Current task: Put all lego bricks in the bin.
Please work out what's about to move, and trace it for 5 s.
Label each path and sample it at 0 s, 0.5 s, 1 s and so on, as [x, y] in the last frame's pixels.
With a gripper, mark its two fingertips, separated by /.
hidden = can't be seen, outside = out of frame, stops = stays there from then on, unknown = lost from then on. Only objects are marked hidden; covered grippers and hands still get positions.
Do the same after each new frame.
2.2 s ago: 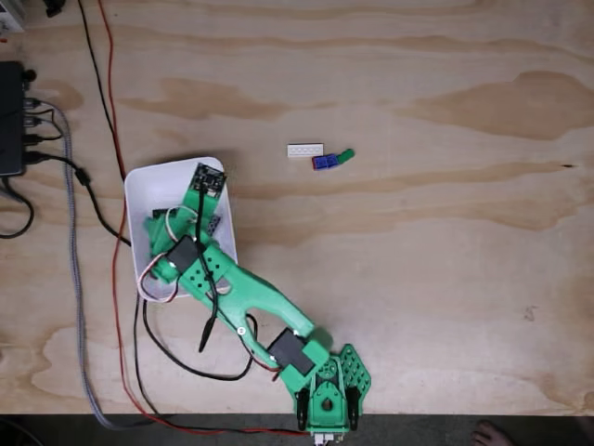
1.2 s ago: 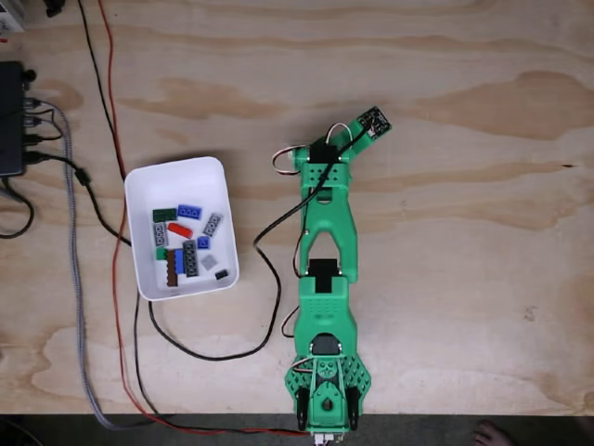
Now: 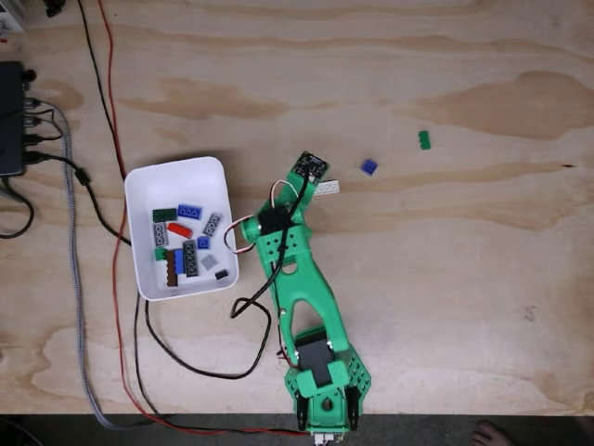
small red lego brick: hidden hidden hidden hidden hidden [237, 211] hidden [190, 260] stops
small blue lego brick: hidden hidden [277, 238] hidden hidden hidden [277, 238] hidden hidden hidden [241, 208]
gripper: [289, 231]/[271, 219] [291, 278]/[271, 280] [293, 283]/[280, 288] [296, 288]/[290, 291] [278, 231]/[272, 231] [201, 239]/[189, 240] [249, 222]/[225, 216] [300, 233]/[284, 233] [285, 231]/[272, 233] [292, 241]/[287, 242] [249, 205]/[243, 206]

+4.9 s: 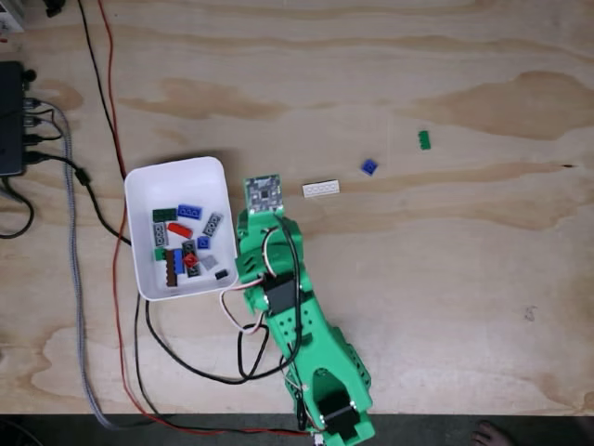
white lego plate: [321, 189] hidden hidden hidden hidden [204, 215] [172, 244] stops
small red lego brick: [190, 260] [190, 260] [190, 260] [190, 260] [190, 260] [194, 263] [207, 277] [207, 277] [207, 277] [207, 277] hidden
small blue lego brick: hidden [235, 225] [226, 249] [221, 263] [221, 263] hidden hidden [221, 263] [221, 263] [221, 263] hidden
gripper: [259, 205]/[253, 205] [224, 225]/[200, 223] [339, 192]/[330, 187] [318, 191]/[311, 175] [328, 192]/[325, 186] [192, 232]/[184, 229] [257, 202]/[233, 187] [384, 185]/[363, 174] [388, 168]/[372, 159] [359, 166]/[355, 163] [209, 246]/[201, 244]

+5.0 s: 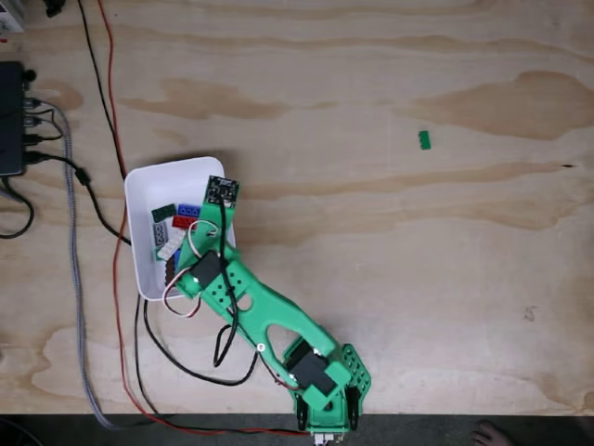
green lego brick: [424, 140] [424, 140] [424, 140] [424, 140] [424, 140] [429, 139] [402, 127] [249, 189] hidden hidden [218, 271]
gripper: [209, 246]/[201, 244] [290, 191]/[266, 179] [407, 191]/[387, 182] [450, 166]/[432, 158] [433, 148]/[415, 143] [444, 143]/[433, 139] [421, 137]/[418, 136] [232, 237]/[228, 236] [218, 276]/[213, 275] [243, 254]/[212, 245] [350, 254]/[333, 250]

